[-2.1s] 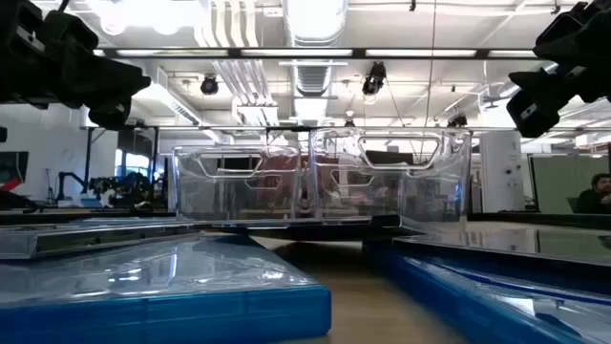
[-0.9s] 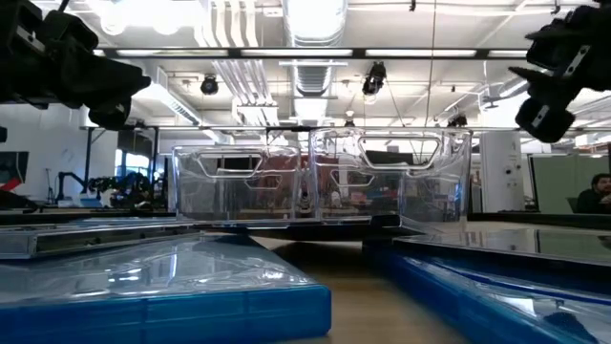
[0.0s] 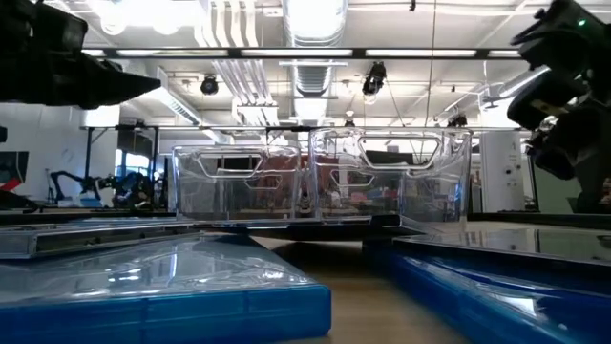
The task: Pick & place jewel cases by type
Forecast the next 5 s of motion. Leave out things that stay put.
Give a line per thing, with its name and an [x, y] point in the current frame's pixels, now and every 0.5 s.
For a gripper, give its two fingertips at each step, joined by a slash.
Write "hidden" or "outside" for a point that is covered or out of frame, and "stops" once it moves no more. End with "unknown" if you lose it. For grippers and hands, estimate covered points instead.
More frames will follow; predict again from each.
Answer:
slim black jewel case: [301, 227] [301, 227] [301, 227] [301, 227] [301, 227] [301, 227] [307, 228] [311, 228] [313, 228] [317, 228] [320, 228]
clear plastic bin: [239, 188] [239, 188] [239, 188] [239, 188] [239, 188] [239, 188] [248, 189] stops
clear plastic bin: [390, 183] [390, 183] [390, 183] [390, 183] [390, 183] [390, 183] [395, 183] [403, 184] stops
robot's left gripper: [158, 91]/[155, 92] [160, 89]/[160, 79] [130, 103]/[131, 92] [157, 93]/[157, 87] [143, 142]/[142, 137] [200, 154]/[197, 152] [225, 177]/[223, 175] [238, 199]/[236, 199] [209, 159]/[204, 158] [196, 204]/[190, 205] [224, 208]/[220, 209]
robot's right gripper: [601, 197]/outside outside outside outside outside [525, 154]/[557, 191] [446, 157]/[489, 195] [416, 153]/[463, 194] [418, 150]/[481, 181] [383, 200]/[445, 226] [388, 171]/[444, 192]

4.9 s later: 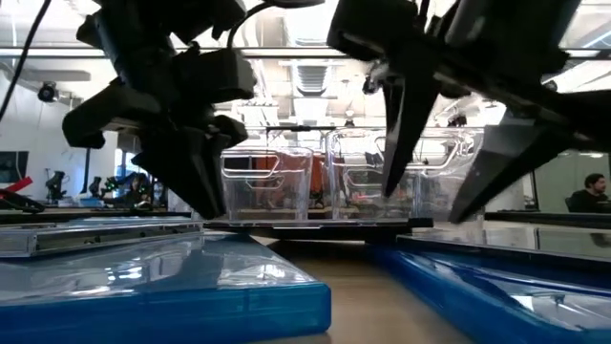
slim black jewel case: [320, 228] [320, 228] [313, 230] [298, 222] [289, 195] [286, 179] [292, 179] [299, 178] [315, 74] [384, 69] [404, 115]
blue Blu-ray case: [148, 280] [148, 280] [148, 280] [147, 280] [144, 280] [142, 280] [142, 280] [141, 281] [124, 287] stops
robot's left gripper: [219, 212]/[215, 213] [230, 211]/[228, 212] [230, 213]/[228, 212] [227, 244]/[224, 245] [224, 249]/[221, 250] [229, 247]/[226, 247] [242, 228]/[240, 229] [214, 208]/[211, 209] [218, 103]/[218, 101] [225, 16]/[226, 11] [223, 13]/[224, 6]
robot's right gripper: [386, 191]/[444, 214] [396, 194]/[451, 211] [391, 221]/[444, 234] [365, 238]/[421, 257] [330, 220]/[381, 244] [287, 132]/[331, 164] [308, 164]/[348, 191] [333, 169]/[335, 170] [336, 47]/[336, 47] [404, 49]/[404, 49] [404, 93]/[404, 93]

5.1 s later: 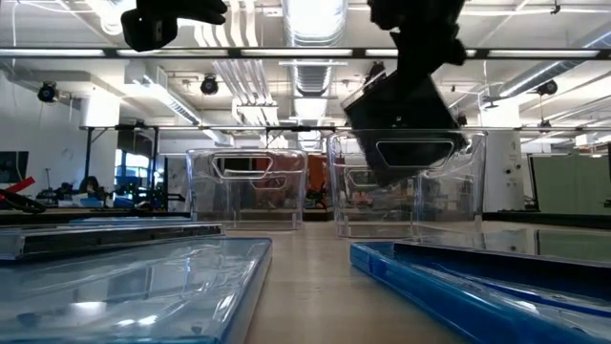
slim black jewel case: [405, 125] [389, 157] [382, 180] [384, 192] [395, 223] [397, 229] stops
thick clear jewel case: [94, 239] [94, 239] [94, 239] [94, 239] [94, 239] [94, 239] [94, 239] [94, 239] [112, 239] [125, 239] [127, 233]
blue Blu-ray case: [119, 289] [119, 289] [119, 289] [119, 289] [119, 289] [119, 289] [119, 289] [119, 289] [128, 289] [128, 290] [145, 289]
robot's left gripper: [223, 13]/[224, 7] [221, 15]/[223, 9] [222, 16]/[223, 10] [221, 19]/[223, 13] [221, 20]/[222, 14] [154, 116]/[154, 112] [64, 216]/[59, 216] outside outside outside [13, 259]/[5, 254]
robot's right gripper: [398, 99]/[398, 99] [377, 138]/[377, 138] [387, 172]/[393, 176] [387, 136]/[411, 136] [401, 113]/[421, 118] [427, 60]/[450, 84] [399, 59]/[435, 96] [299, 96]/[351, 145] [210, 177]/[262, 218] [213, 210]/[265, 246] [263, 201]/[309, 224]

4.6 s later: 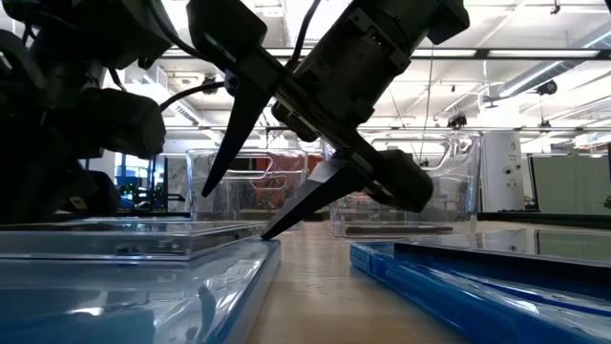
thick clear jewel case: [127, 239] [127, 232] [127, 225] [124, 227] [122, 229] [122, 226] [124, 216] [144, 182] [214, 147] [335, 64] [403, 122]
blue Blu-ray case: [128, 290] [150, 289] [172, 288] [160, 289] [149, 290] [142, 290] [136, 290] [143, 290] [170, 290] [180, 290] [180, 290]
robot's left gripper: [8, 258]/[1, 254] [13, 259]/[6, 254] [35, 256]/[30, 252] [38, 271]/[32, 268] [35, 275]/[29, 272] [35, 274]/[30, 271] [35, 274]/[29, 271] [68, 256]/[63, 253] [90, 208]/[88, 206] [125, 158]/[124, 154] [134, 155]/[134, 151]
robot's right gripper: [212, 211]/[264, 246] [263, 202]/[308, 225] [242, 222]/[288, 246] [212, 206]/[260, 238] [238, 217]/[288, 246] [220, 241]/[271, 270] [187, 185]/[232, 221] [192, 153]/[221, 181] [253, 123]/[259, 128] [385, 47]/[388, 50] [399, 106]/[402, 108]

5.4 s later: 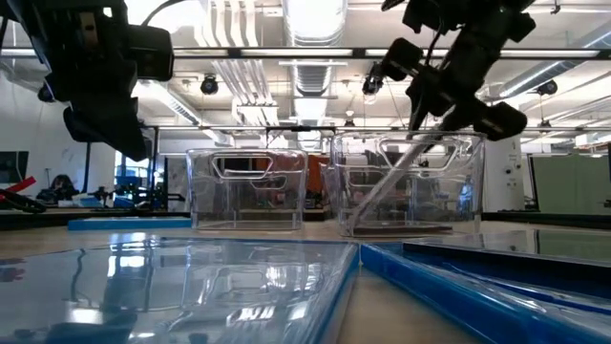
thick clear jewel case: [396, 177] [401, 224] [401, 224] [401, 224] [401, 224] [401, 224] [401, 224] hidden [401, 224] stops
slim black jewel case: [530, 249] [530, 249] [530, 249] [530, 249] [521, 249] [490, 249] [452, 230] [451, 195] [453, 173] [456, 152] [458, 139]
blue Blu-ray case: [180, 290] [180, 290] [180, 290] [180, 290] [180, 290] [169, 290] [148, 290] [140, 290] stops
blue Blu-ray case: [516, 286] [516, 286] [516, 286] [516, 286] [516, 286] [508, 286] [491, 287] [484, 284] [485, 282] [497, 280] [516, 277]
robot's left gripper: [142, 154]/[142, 150] [148, 149]/[148, 145] [194, 115]/[192, 108] [282, 134]/[280, 128] [340, 150]/[339, 145] [336, 210]/[335, 206] [330, 237]/[329, 234] [332, 241]/[331, 239] [332, 241]/[331, 238] [327, 230]/[326, 227] [274, 137]/[272, 133]
robot's right gripper: [409, 144]/[422, 152] [468, 78]/[495, 90] outside outside outside outside [484, 219]/[539, 252] [446, 157]/[496, 195] [431, 151]/[481, 188] [443, 151]/[452, 158] [437, 33]/[440, 37]

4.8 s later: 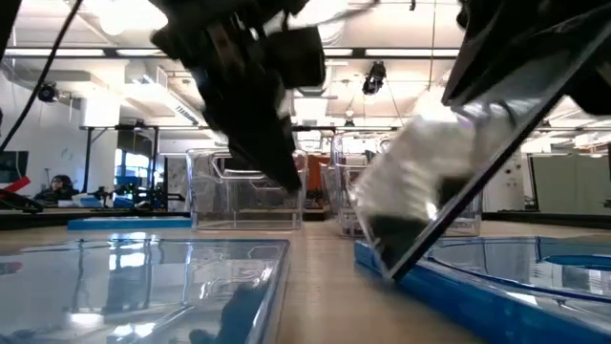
slim black jewel case: [477, 148] [428, 125] [400, 132] [402, 184] [403, 216] [403, 216] [403, 216] [403, 216] [407, 216] [411, 216] [400, 215]
blue Blu-ray case: [516, 277] [516, 277] [516, 277] [516, 277] [516, 277] [516, 277] [490, 281] [474, 283] stops
robot's left gripper: [295, 185]/[294, 181] [271, 88]/[271, 83] [257, 101]/[257, 97] [255, 109]/[256, 105] [260, 115]/[260, 112] [261, 112]/[261, 108] [257, 110]/[258, 106] [313, 107]/[314, 101] [364, 161]/[366, 156] [395, 168]/[398, 166] [389, 157]/[391, 154]
robot's right gripper: [445, 104]/[449, 107] [430, 25]/[431, 27] [389, 117]/[391, 120] [452, 103]/[472, 111] outside outside outside [609, 152]/outside outside outside outside

